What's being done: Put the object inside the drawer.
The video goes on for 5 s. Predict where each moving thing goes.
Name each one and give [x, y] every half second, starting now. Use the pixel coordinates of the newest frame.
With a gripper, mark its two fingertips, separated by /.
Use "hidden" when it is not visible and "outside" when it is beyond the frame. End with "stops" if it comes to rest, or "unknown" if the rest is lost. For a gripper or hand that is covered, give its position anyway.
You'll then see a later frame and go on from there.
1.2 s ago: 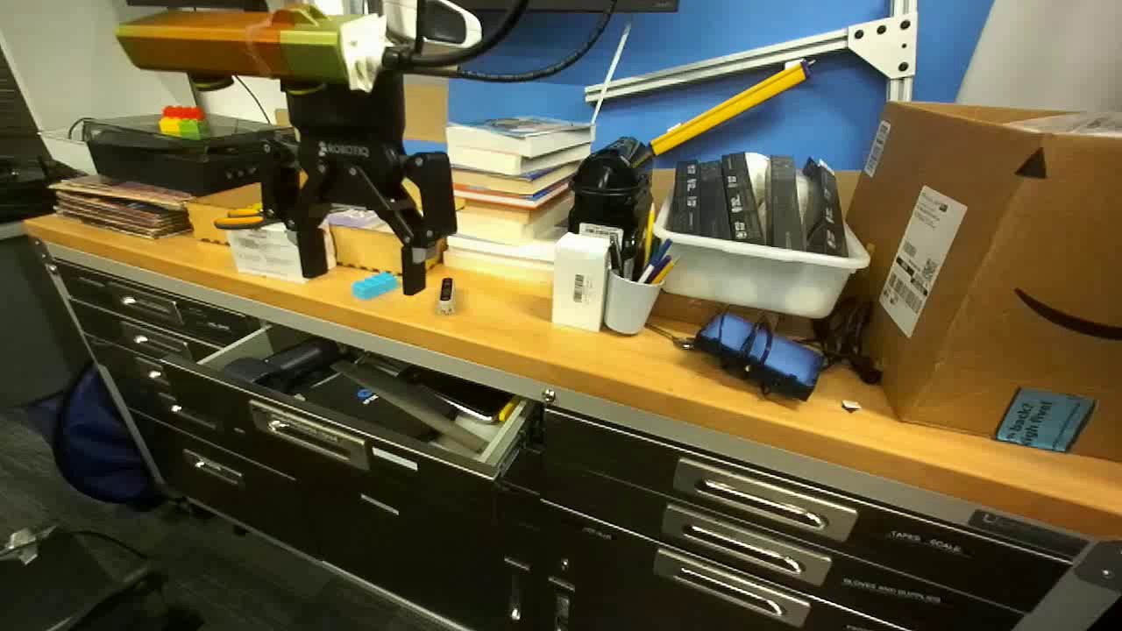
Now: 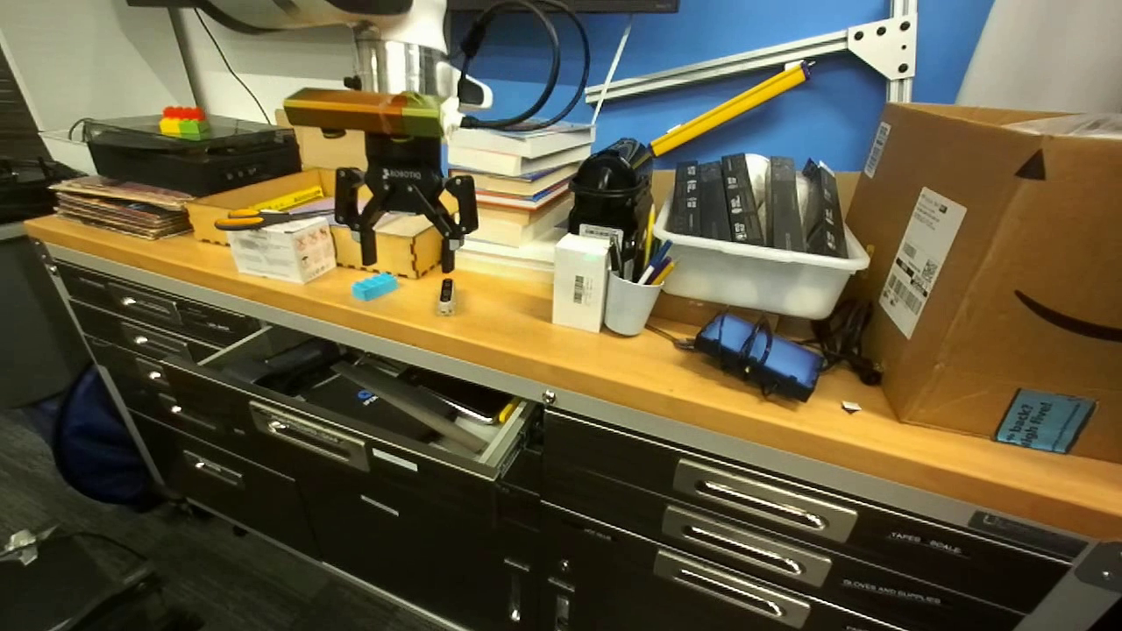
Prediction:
blue toy block: [373, 286] [373, 286] [373, 286] [373, 286] [374, 296] [377, 336] [383, 369] [392, 392] [402, 415] [407, 419] [415, 410]
gripper: [448, 271]/[375, 266] [438, 262]/[380, 257] [403, 260]/[350, 255] [403, 289]/[354, 283] [397, 293]/[370, 290] [396, 320]/[373, 318] [402, 381]/[376, 380] [413, 398]/[353, 398] [389, 484]/[308, 478] [412, 468]/[340, 457] [408, 465]/[350, 445]

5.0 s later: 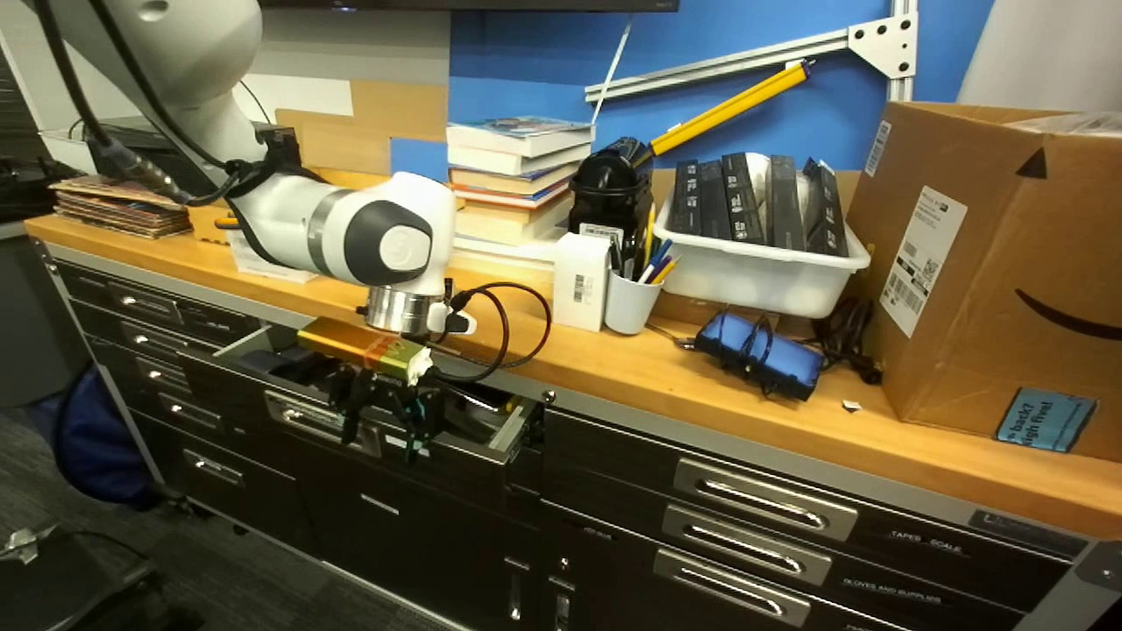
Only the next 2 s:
black drawer with silver handle: [370, 394] [383, 386] [389, 383] [394, 381] [400, 379]
gripper: [408, 465]/[350, 445] [440, 436]/[389, 427] [469, 413]/[424, 409] [479, 405]/[436, 403] [461, 391]/[414, 388]

